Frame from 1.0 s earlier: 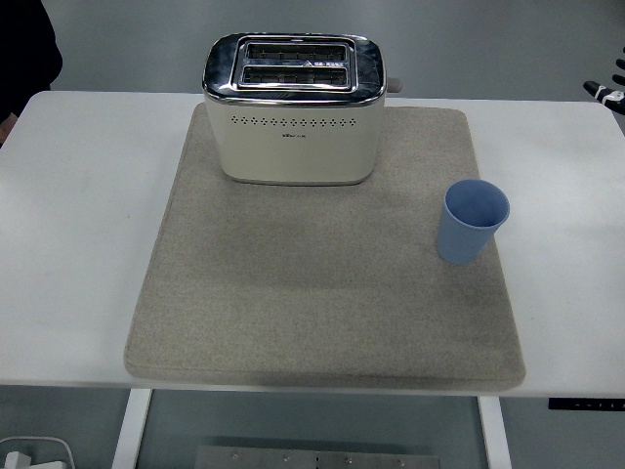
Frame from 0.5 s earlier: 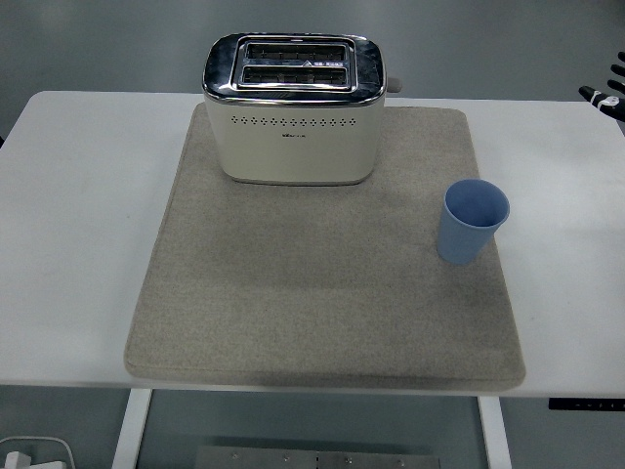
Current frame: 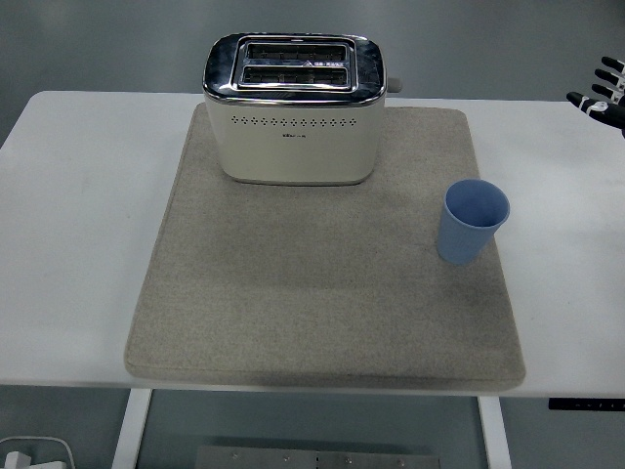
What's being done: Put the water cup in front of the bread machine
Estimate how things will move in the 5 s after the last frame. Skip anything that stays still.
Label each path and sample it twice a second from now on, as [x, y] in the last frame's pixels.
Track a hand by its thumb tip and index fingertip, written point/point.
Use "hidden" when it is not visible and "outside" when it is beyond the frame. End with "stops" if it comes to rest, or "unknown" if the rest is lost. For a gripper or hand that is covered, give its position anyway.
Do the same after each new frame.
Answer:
blue cup: [472, 220] [472, 220] [472, 220] [472, 220] [472, 220] [472, 220] [471, 220] [470, 221] [458, 209] [431, 173] [365, 180]
black and white robot hand: [567, 96]/[603, 60] [563, 101]/[598, 64] [547, 117]/[575, 73] [531, 164]/[546, 107] [521, 224]/[525, 159] [496, 254]/[498, 188] [463, 253]/[475, 191] [453, 247]/[471, 192] [445, 233]/[459, 179] [415, 199]/[434, 144] [350, 205]/[368, 149]

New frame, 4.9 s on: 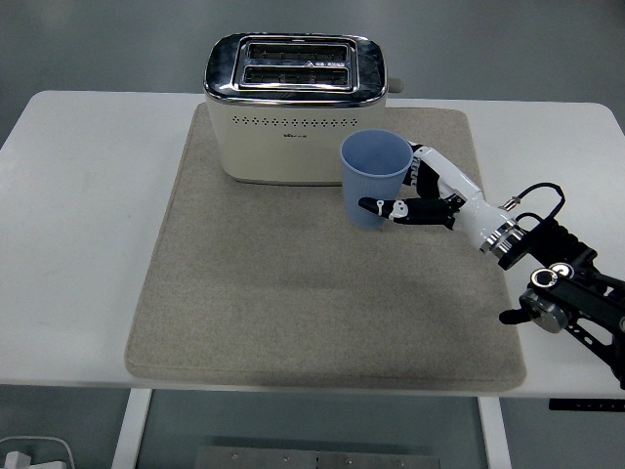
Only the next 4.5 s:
blue cup: [374, 177] [322, 193] [291, 195] [280, 197] [282, 204] [286, 208] [289, 208] stops
black and white robot hand: [359, 202]/[377, 147] [307, 217]/[323, 163] [278, 218]/[291, 164] [269, 222]/[279, 165] [271, 227]/[277, 160] [272, 231]/[275, 159] [282, 225]/[283, 151] [345, 210]/[349, 138] [443, 169]/[459, 108] [490, 105]/[520, 63]

